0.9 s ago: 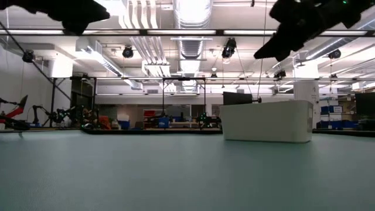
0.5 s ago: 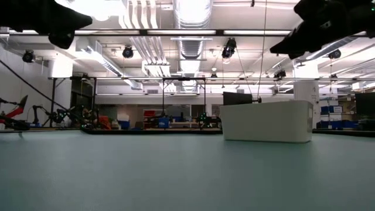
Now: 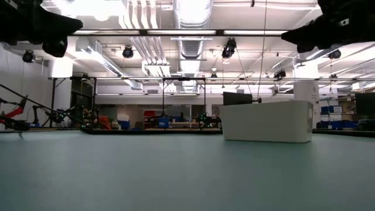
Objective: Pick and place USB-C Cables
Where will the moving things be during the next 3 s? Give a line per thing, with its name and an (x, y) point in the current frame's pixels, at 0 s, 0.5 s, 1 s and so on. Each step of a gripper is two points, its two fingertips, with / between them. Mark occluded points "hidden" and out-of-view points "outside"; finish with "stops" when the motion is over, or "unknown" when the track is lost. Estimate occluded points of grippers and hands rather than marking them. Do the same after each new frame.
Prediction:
robot's right gripper: (282, 36)/(282, 36) (298, 26)/(298, 26) (308, 28)/(308, 28) (308, 29)/(308, 29) stops

